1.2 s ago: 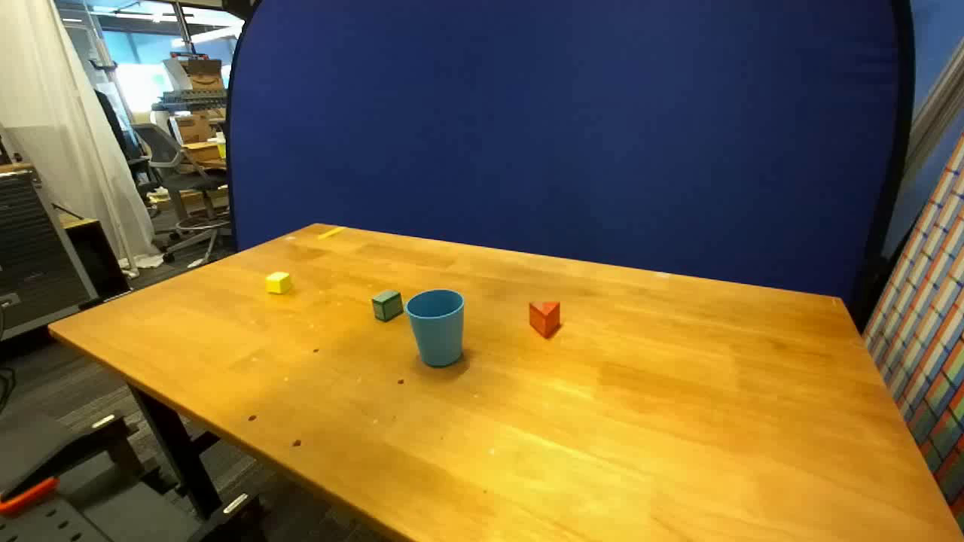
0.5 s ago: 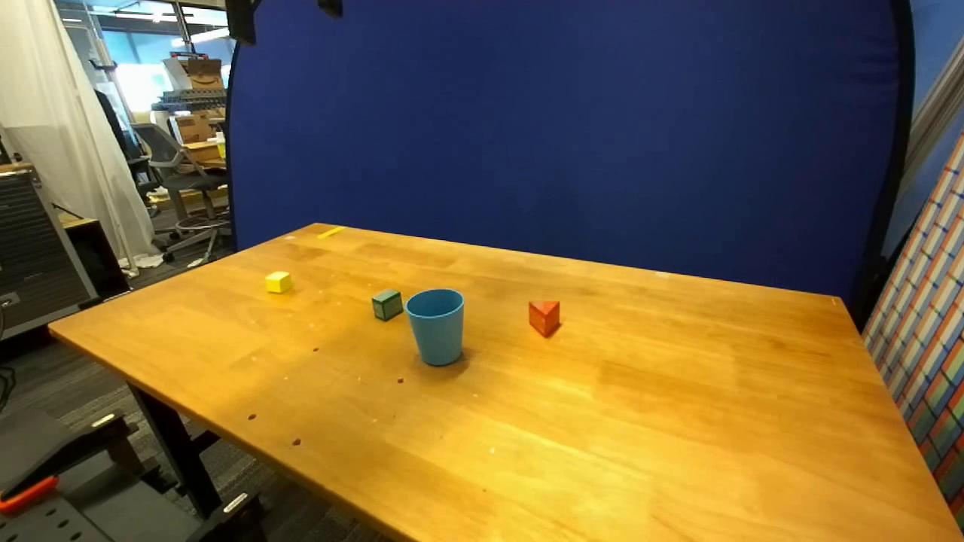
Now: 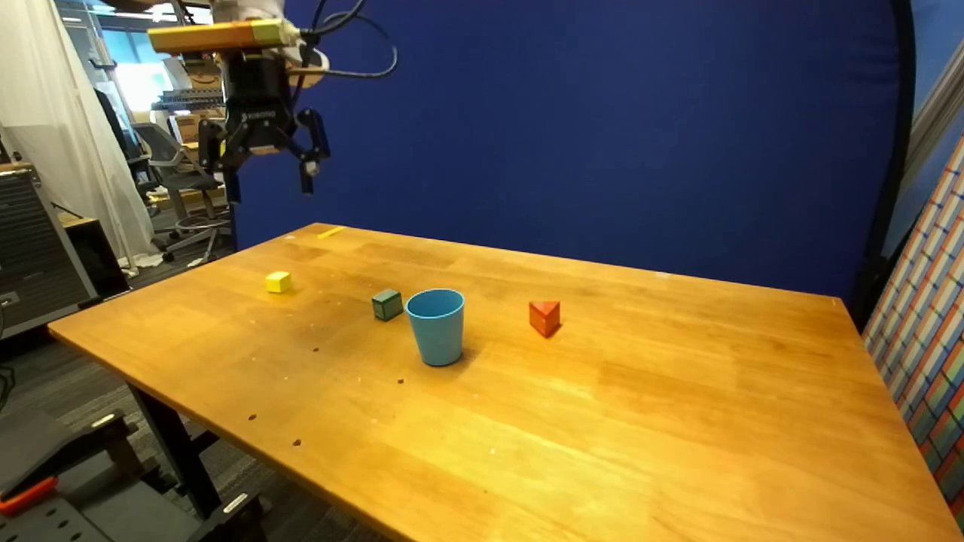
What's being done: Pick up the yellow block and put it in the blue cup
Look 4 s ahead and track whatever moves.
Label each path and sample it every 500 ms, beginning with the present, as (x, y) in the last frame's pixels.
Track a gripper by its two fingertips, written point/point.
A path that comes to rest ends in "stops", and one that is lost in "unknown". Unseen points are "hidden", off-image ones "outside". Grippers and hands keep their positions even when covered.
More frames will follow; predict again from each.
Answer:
yellow block: (279, 283) (279, 283) (279, 283) (279, 283) (302, 270) (358, 243) (413, 223) (423, 248) (411, 274)
gripper: (308, 194)/(240, 203) (286, 268)/(228, 274) (304, 280)/(253, 286) (304, 283)/(260, 289) (312, 277)/(288, 281) (376, 235)/(351, 241) (435, 223)/(407, 229) (440, 257)/(411, 261) (429, 283)/(400, 287)

